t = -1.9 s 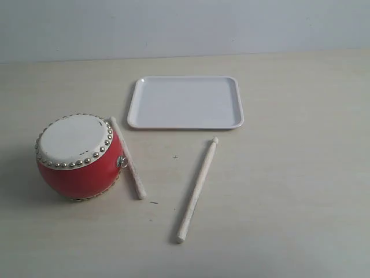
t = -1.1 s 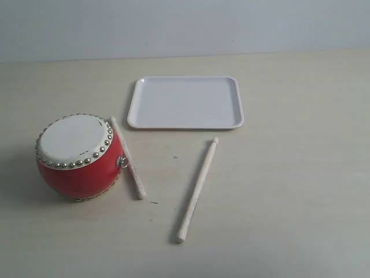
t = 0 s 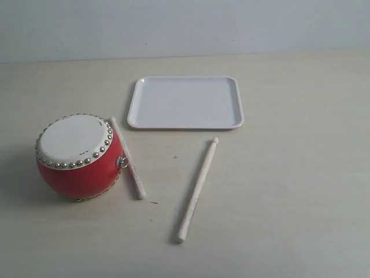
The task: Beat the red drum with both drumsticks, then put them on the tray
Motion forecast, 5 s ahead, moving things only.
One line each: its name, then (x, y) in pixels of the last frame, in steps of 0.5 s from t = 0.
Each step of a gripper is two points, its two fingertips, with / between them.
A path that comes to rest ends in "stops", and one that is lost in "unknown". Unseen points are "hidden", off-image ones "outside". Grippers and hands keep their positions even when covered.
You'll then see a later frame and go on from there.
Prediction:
robot's right gripper: outside outside outside outside outside (334, 31)/(364, 41) (278, 46)/(306, 45) (225, 94)/(252, 87) (211, 118)/(242, 112) (196, 159)/(228, 160) (171, 190)/(199, 197)

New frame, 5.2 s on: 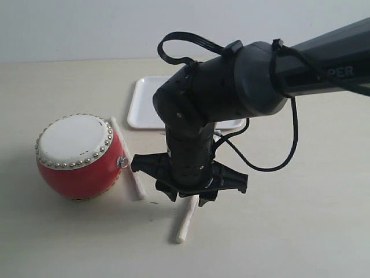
wooden drumstick: (128, 158) (128, 158) (128, 158) (128, 158) (128, 158) (129, 158) (131, 154) (136, 138) (134, 76) (99, 43) (61, 30)
robot's right gripper: (173, 197)/(200, 203) (172, 196)/(199, 202) (153, 195)/(179, 184) (135, 199)/(159, 187) (129, 196)/(152, 185) (132, 196)/(150, 189) (137, 195)/(147, 192) (139, 187)/(149, 185) (146, 123)/(157, 120) (148, 41)/(158, 36) (87, 77)/(92, 70)

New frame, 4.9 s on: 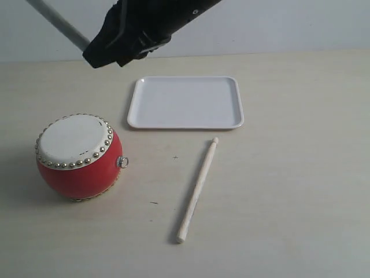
wooden drumstick: (65, 28) (45, 37) (24, 46) (2, 95) (1, 94) (1, 93) (1, 86) hidden hidden hidden (9, 35)
robot's left gripper: outside outside outside outside/(13, 61) outside/(2, 57) outside outside outside outside outside (3, 66)/(15, 69)
robot's right gripper: (88, 62)/(93, 55) (68, 71)/(71, 64) (39, 79)/(43, 74) (10, 117)/(14, 109) (4, 115)/(8, 108) (1, 113)/(5, 106) outside/(6, 89) (35, 61)/(54, 44) (114, 20)/(133, 23) (179, 57)/(212, 54) (195, 97)/(241, 88)

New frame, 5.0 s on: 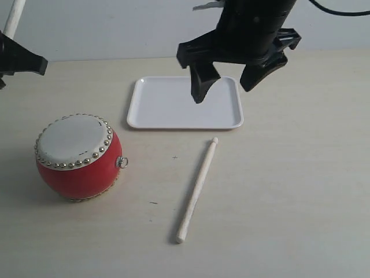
wooden drumstick: (9, 35) (24, 48) (25, 50) (25, 49) (25, 49) (26, 49) (25, 52) (20, 66) (12, 96) (5, 130) (7, 155)
wooden drumstick: (198, 189) (198, 189) (198, 189) (197, 189) (195, 189) (193, 180) (192, 151) (204, 66) (186, 84) (162, 124) (151, 129)
robot's left gripper: (3, 66)/(15, 69) (25, 84)/(37, 87) (21, 76)/(33, 79) (23, 75)/(34, 78) (24, 74)/(35, 77) (24, 74)/(35, 77) (22, 77)/(33, 80) (8, 101)/(19, 105) (6, 154)/(17, 157) outside outside
robot's right gripper: (195, 97)/(241, 88) (162, 140)/(212, 138) (168, 185)/(206, 191) (174, 197)/(208, 205) (174, 198)/(204, 206) (184, 201)/(194, 203) (184, 159)/(195, 159) (206, 66)/(216, 59) (210, 99)/(215, 88) (184, 141)/(186, 130) (172, 143)/(175, 132)

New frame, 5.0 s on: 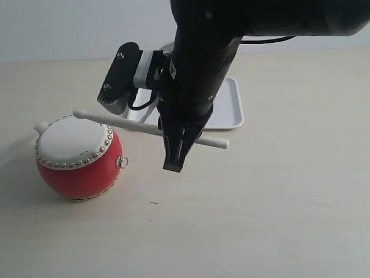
wooden drumstick: (7, 155) (3, 138) (1, 117) (6, 132) (4, 121) (11, 167) (13, 133) (9, 114) (5, 95) (3, 89) (4, 104)
wooden drumstick: (151, 129) (135, 134) (148, 147) (136, 136) (137, 125) (129, 98) (134, 144) (138, 152) (141, 161) (143, 164) (141, 161)
red drum: (79, 157) (79, 157) (79, 157) (79, 157) (79, 155) (79, 155) (78, 155) (76, 154) (74, 153) stops
robot's right gripper: (172, 143)/(175, 132) (156, 151)/(159, 141) (165, 167)/(169, 158) (159, 152)/(163, 142) (156, 153)/(161, 144) (156, 119)/(161, 109) (159, 193)/(163, 184) (147, 137)/(152, 127) (149, 155)/(153, 145) (157, 165)/(161, 156) (143, 98)/(148, 88)

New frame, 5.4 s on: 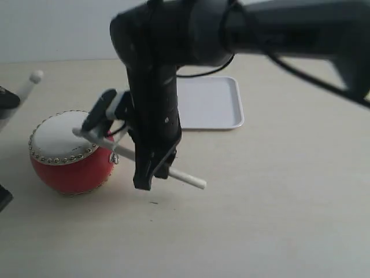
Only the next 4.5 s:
wooden drumstick: (5, 116) (18, 89) (31, 60) (34, 35) (35, 23) (44, 24) (45, 24) (45, 24) (46, 39) (47, 46)
wooden drumstick: (139, 158) (174, 89) (194, 50) (193, 58) (188, 65) (188, 70) (188, 80) (187, 92) (187, 96) (187, 96)
robot's left gripper: outside outside (56, 90)/(67, 94) (57, 44)/(68, 50) (54, 43)/(64, 46) (59, 45)/(69, 49) (61, 46)/(71, 50) (61, 47)/(71, 50) (55, 69)/(64, 72) (60, 79)/(69, 81)
robot's right gripper: (159, 175)/(162, 166) (160, 98)/(165, 88) (213, 71)/(218, 66) (199, 82)/(202, 77) (199, 79)/(200, 72) (202, 85)/(203, 78) (200, 89)/(201, 81) (199, 89)/(202, 81) (188, 59)/(195, 53) (141, 60)/(147, 57)

